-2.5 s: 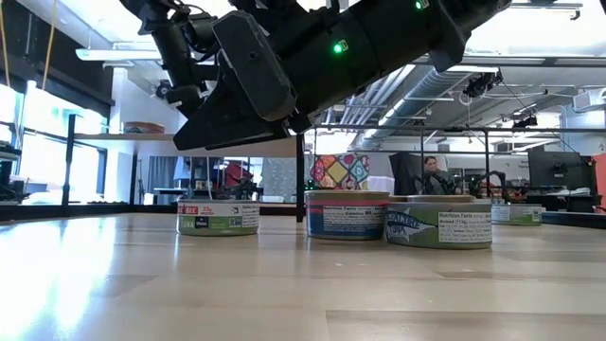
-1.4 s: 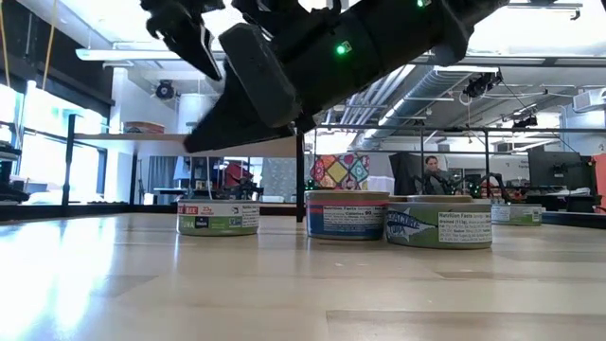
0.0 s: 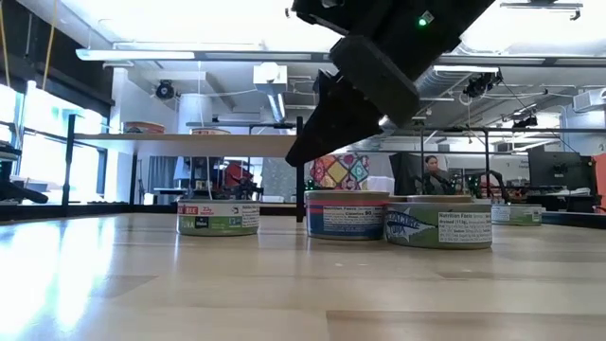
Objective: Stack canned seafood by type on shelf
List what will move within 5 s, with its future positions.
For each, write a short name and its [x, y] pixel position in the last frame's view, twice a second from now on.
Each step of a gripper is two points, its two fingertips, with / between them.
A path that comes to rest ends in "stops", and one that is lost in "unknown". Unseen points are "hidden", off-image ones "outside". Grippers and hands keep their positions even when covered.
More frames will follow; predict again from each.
green albacore tuna can: hidden hidden [131, 222] [131, 222] [137, 222] [136, 222] [134, 222] [125, 220] [108, 218] [110, 218] [124, 219]
robot's left gripper: outside [13, 205]/[8, 205] [182, 166]/[182, 166] [52, 198]/[52, 198] [98, 217]/[98, 217] [92, 187]/[92, 187] [98, 217]/[97, 217] [62, 186]/[62, 186] [105, 158]/[101, 159] [118, 214]/[102, 226] [110, 216]/[109, 216]
robot's right gripper: [289, 161]/[298, 148] [278, 152]/[288, 140] [276, 150]/[286, 139] [194, 168]/[210, 165] [193, 197]/[208, 198] [181, 185]/[195, 190] [161, 197]/[178, 201] [147, 184]/[159, 193] [147, 182]/[161, 191] stops

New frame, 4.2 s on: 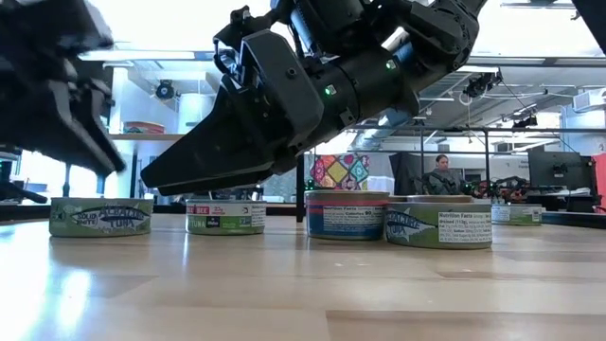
green albacore tuna can: [101, 217] [116, 218] [130, 219] [142, 205] [149, 185] [146, 183] [145, 183] [149, 185] [151, 186] [151, 154] [160, 147]
robot's left gripper: [123, 173]/[110, 179] [112, 219]/[104, 226] [108, 207]/[108, 207] [129, 184]/[129, 184] [142, 146]/[142, 146] [149, 140]/[149, 140] [143, 140]/[133, 144] [165, 156]/[130, 187] [166, 172]/[151, 188] [169, 136]/[158, 149] [178, 119]/[167, 132]
robot's right gripper: [146, 180]/[160, 189] [146, 179]/[160, 188] [149, 186]/[162, 183] [150, 185]/[150, 152] [177, 198]/[172, 162] [177, 190]/[176, 172] [173, 187]/[175, 172] [173, 185]/[177, 173] [172, 187]/[177, 174] [184, 175]/[196, 155] [173, 150]/[181, 139]

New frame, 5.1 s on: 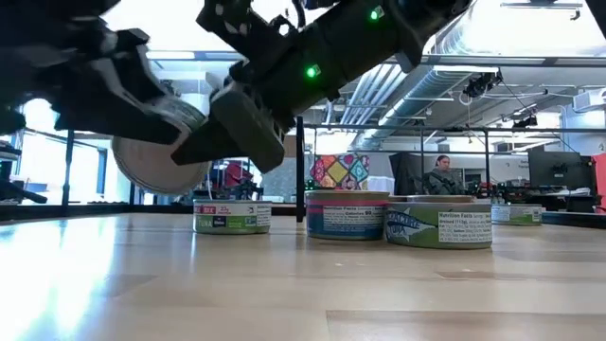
green albacore tuna can: [162, 145] [174, 160] [189, 114] [234, 94] [258, 99] [261, 109] [263, 115] [264, 121] [266, 126] [268, 128] [270, 130]
robot's left gripper: [188, 121]/[176, 139] [203, 142]/[195, 152] [213, 100]/[207, 114] [257, 63]/[255, 73] [269, 90]/[268, 98] [273, 107]/[272, 116] [273, 113]/[273, 121] [277, 109]/[276, 121] [277, 110]/[276, 119] [267, 113]/[266, 117] [268, 133]/[266, 136]
robot's right gripper: [179, 155]/[187, 144] [187, 166]/[196, 154] [280, 120]/[288, 105] [338, 101]/[348, 87] [340, 98]/[351, 84] [337, 100]/[348, 86] [336, 101]/[347, 87] stops

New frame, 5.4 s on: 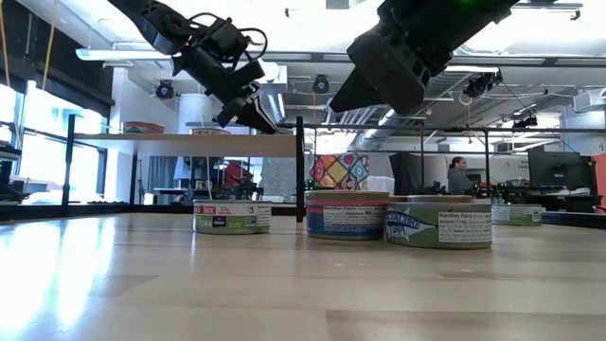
blue and pink salmon can: [347, 215] [347, 215] [347, 215] [347, 215] [347, 215] [347, 215] [347, 215] [342, 211] [337, 207] [326, 204] [337, 212]
green albacore tuna can: [438, 224] [438, 224] [438, 224] [438, 224] [438, 224] [438, 224] [438, 224] [440, 225] [441, 225] [443, 225] [452, 225]
robot's left gripper: [271, 134]/[271, 135] [275, 130]/[275, 131] [270, 105]/[269, 108] [223, 91]/[223, 90] [214, 79]/[214, 79] [207, 101]/[207, 101] [222, 136]/[222, 136] [221, 100]/[207, 104] [294, 141]/[269, 175] [311, 166]/[294, 202] [302, 168]/[290, 200]
robot's right gripper: [333, 105]/[345, 92] [333, 105]/[345, 92] [333, 105]/[345, 92] [333, 109]/[345, 97] [324, 178]/[334, 165] [279, 135]/[282, 129] [332, 209]/[329, 197] [336, 200]/[336, 199] [341, 181]/[341, 181] [321, 160]/[321, 160] [320, 143]/[320, 143]

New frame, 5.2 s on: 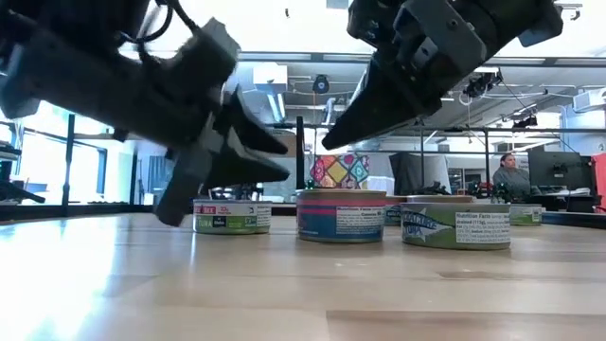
blue and pink salmon can: [341, 216] [338, 216] [337, 213] [338, 196] [332, 194] [332, 186] [333, 186] [333, 181] [334, 164] [334, 143] [335, 122]
robot's left gripper: [288, 154]/[288, 178] [284, 178]/[277, 195] [305, 134]/[293, 164] [312, 143]/[297, 180] [324, 163]/[307, 212] [320, 170]/[310, 210] [318, 180]/[312, 205] [316, 179]/[310, 203] [318, 150]/[313, 165] [323, 132]/[315, 155] [323, 122]/[317, 147]
robot's right gripper: [325, 148]/[325, 149] [330, 206]/[329, 198] [328, 197]/[329, 197] [325, 159]/[325, 159] [319, 156]/[319, 156] [318, 153]/[318, 153] [317, 151]/[317, 151] [347, 121]/[336, 119] [344, 182]/[332, 151] [330, 154]/[329, 139] [329, 109]/[331, 97]

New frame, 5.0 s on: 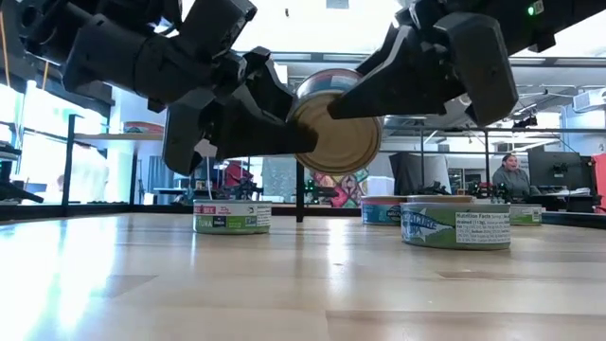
blue and pink salmon can: [335, 122] [281, 111] [227, 99] [173, 88] [153, 98] [133, 109] [125, 115] [124, 118] stops
robot's left gripper: [323, 122]/[317, 147] [308, 105]/[302, 121] [218, 33]/[220, 47] [169, 76]/[169, 88] [134, 98]/[131, 111] [121, 106]/[116, 120] [114, 112]/[107, 128] [112, 111]/[106, 128] [117, 110]/[113, 123] [120, 106]/[117, 119] [126, 104]/[124, 117]
robot's right gripper: [329, 109]/[331, 97] [319, 100]/[323, 89] [337, 44]/[353, 44] [339, 47]/[354, 48] stops

